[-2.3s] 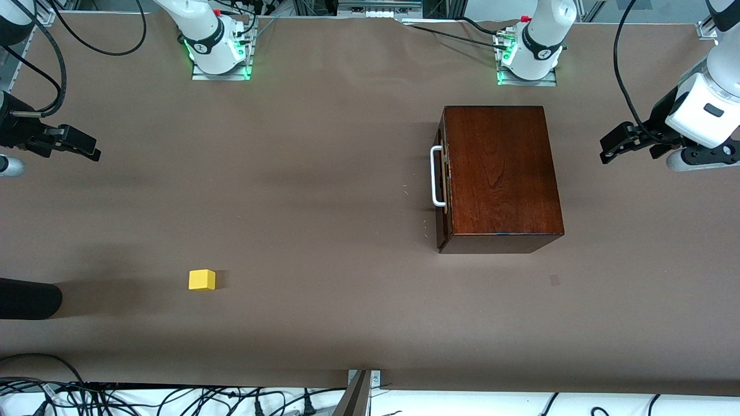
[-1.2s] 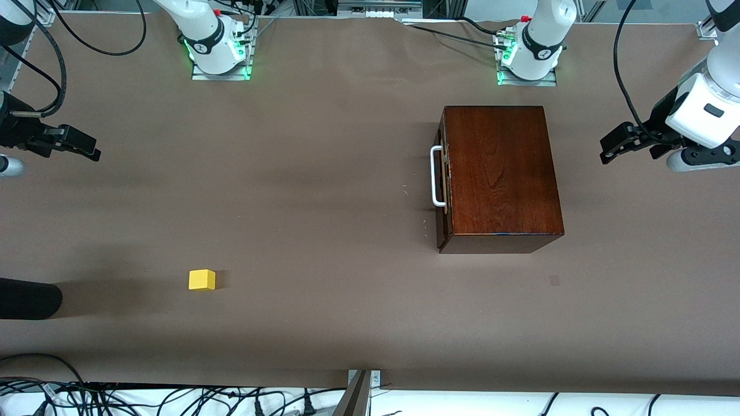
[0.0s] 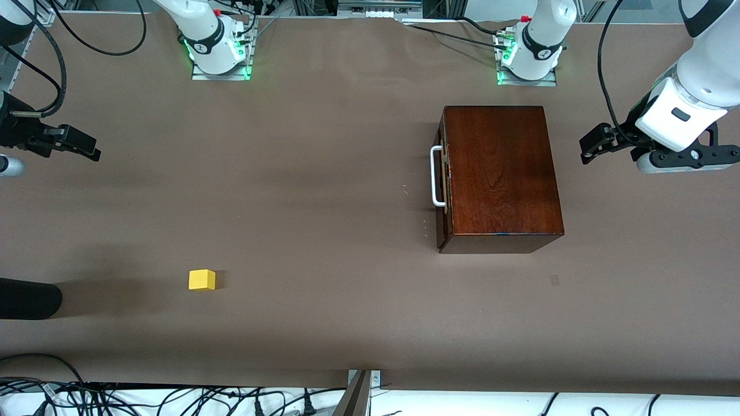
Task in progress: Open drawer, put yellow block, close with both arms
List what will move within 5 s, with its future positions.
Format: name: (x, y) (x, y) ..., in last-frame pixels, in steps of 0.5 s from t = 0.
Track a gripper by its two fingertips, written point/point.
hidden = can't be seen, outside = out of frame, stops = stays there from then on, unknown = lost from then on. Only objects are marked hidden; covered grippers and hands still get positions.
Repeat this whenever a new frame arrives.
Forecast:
robot's left gripper: (585, 159)/(631, 157) (583, 159)/(630, 156) (582, 159)/(629, 157) (582, 160)/(629, 158) (581, 161)/(628, 159) (581, 161)/(628, 159) (581, 161)/(628, 159) (579, 161)/(626, 159) (520, 157)/(564, 152) (435, 151)/(476, 148) (392, 153)/(428, 153)

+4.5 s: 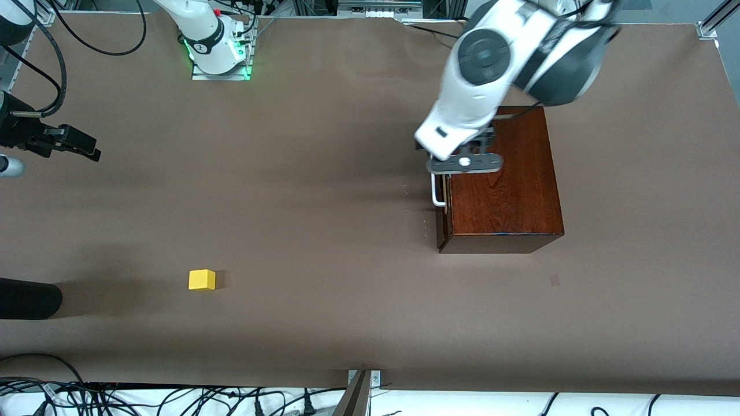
wooden drawer with white handle: (491, 177) (491, 177) (491, 177) (491, 177) (491, 177) (489, 177) (487, 177) (478, 177) (468, 177) (459, 177) (455, 177)
robot's left gripper: (430, 150)/(471, 148) (391, 154)/(426, 154) (396, 171)/(429, 170) (401, 178)/(433, 177) (405, 181)/(437, 180) (405, 177)/(437, 175) (400, 172)/(431, 169) (393, 167)/(424, 163) (379, 162)/(410, 158) (371, 162)/(401, 157) (367, 162)/(397, 157)

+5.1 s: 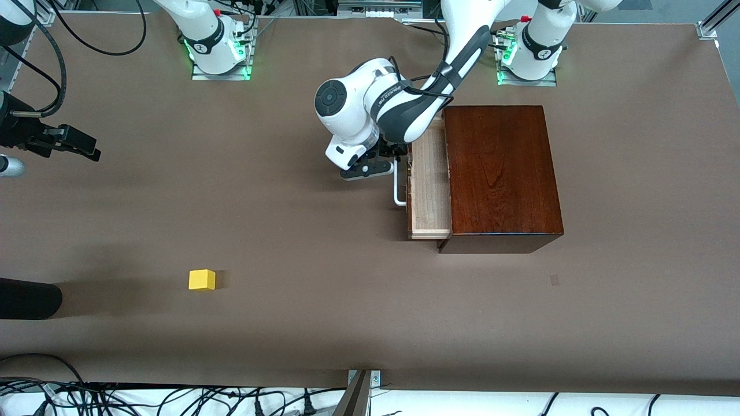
yellow block: (202, 280) (202, 280) (202, 280) (202, 280) (202, 280) (202, 280) (202, 280) (202, 280) (202, 280) (202, 279) (190, 260)
wooden drawer with white handle: (454, 177) (449, 177) (443, 177) stops
robot's left gripper: (366, 162)/(397, 157) (360, 161)/(391, 156) (353, 159)/(383, 153) (349, 157)/(380, 153) (351, 149)/(383, 145) (383, 151)/(422, 142) (444, 153)/(488, 145) (532, 140)/(580, 136) (567, 127)/(616, 124) (598, 143)/(643, 140) (604, 144)/(649, 140)
robot's right gripper: (52, 153)/(96, 157) (52, 153)/(96, 157) (52, 153)/(96, 157) (51, 154)/(96, 157) (52, 154)/(96, 158) (81, 199)/(125, 200) (118, 247)/(159, 247) (142, 264)/(178, 264) (161, 276)/(195, 277) (180, 286)/(211, 288) (194, 280)/(212, 281)

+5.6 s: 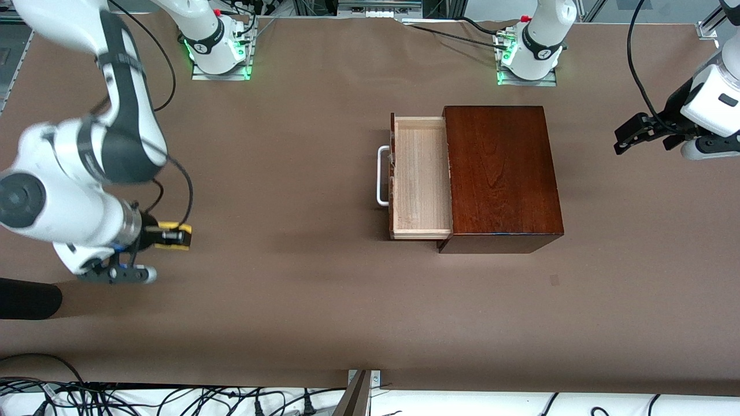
yellow block: (175, 236) (265, 183) (356, 131) (408, 129) (414, 156) (414, 161) stops
robot's left gripper: (618, 149)/(664, 145) (621, 156)/(668, 151) (618, 163)/(663, 159) (619, 163)/(665, 159) (619, 164)/(665, 159) (619, 164)/(664, 159) (618, 164)/(664, 160) (617, 166)/(663, 161) (600, 169)/(644, 165) (519, 151)/(561, 142) (434, 130)/(469, 110)
robot's right gripper: (164, 243)/(186, 244) (221, 175)/(242, 185) (343, 127)/(355, 145) (401, 122)/(405, 141) (410, 148)/(411, 166) (411, 154)/(412, 175) (398, 139)/(399, 173) (318, 132)/(330, 170) (232, 146)/(254, 182) (133, 158)/(167, 181) (80, 163)/(120, 174)

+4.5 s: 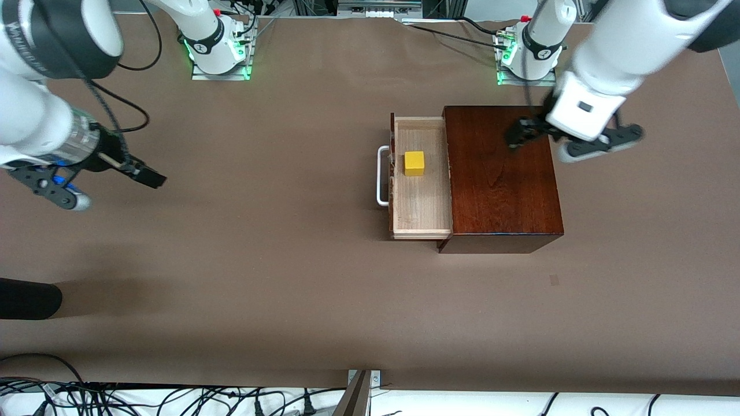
wooden drawer with white handle: (438, 177) (438, 177) (438, 177) (438, 177) (438, 177) (439, 178) (442, 179) (443, 179) (449, 179) (455, 179) (461, 179)
robot's left gripper: (512, 149)/(553, 138) (428, 129)/(462, 109) (388, 125)/(404, 113) (360, 140)/(361, 140) (355, 152)/(355, 152) (371, 172)/(371, 171) (374, 179)/(374, 178) (375, 180)/(375, 180) stops
robot's right gripper: (128, 158)/(162, 180) (77, 163)/(117, 174) (66, 169)/(110, 172) (56, 169)/(100, 171) (53, 167)/(97, 168) stops

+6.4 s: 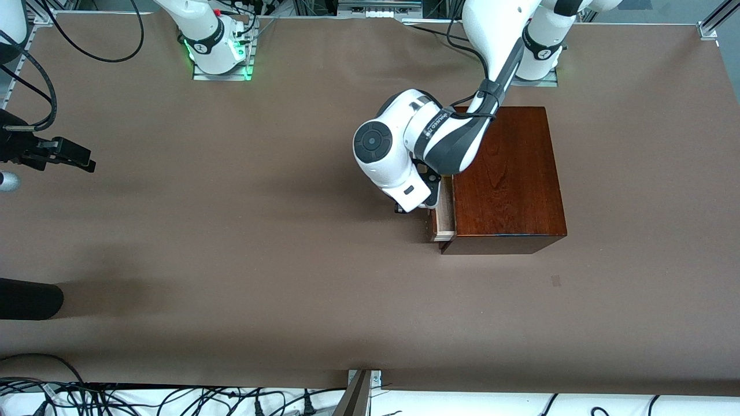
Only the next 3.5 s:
wooden drawer with white handle: (478, 179) (492, 178) stops
robot's left gripper: (408, 196)/(408, 196) (427, 199)/(427, 199) (430, 200)/(430, 200) (438, 193)/(439, 185) (484, 207)/(506, 177) (551, 194)/(592, 171) (601, 170)/(648, 159) (607, 149)/(653, 142)

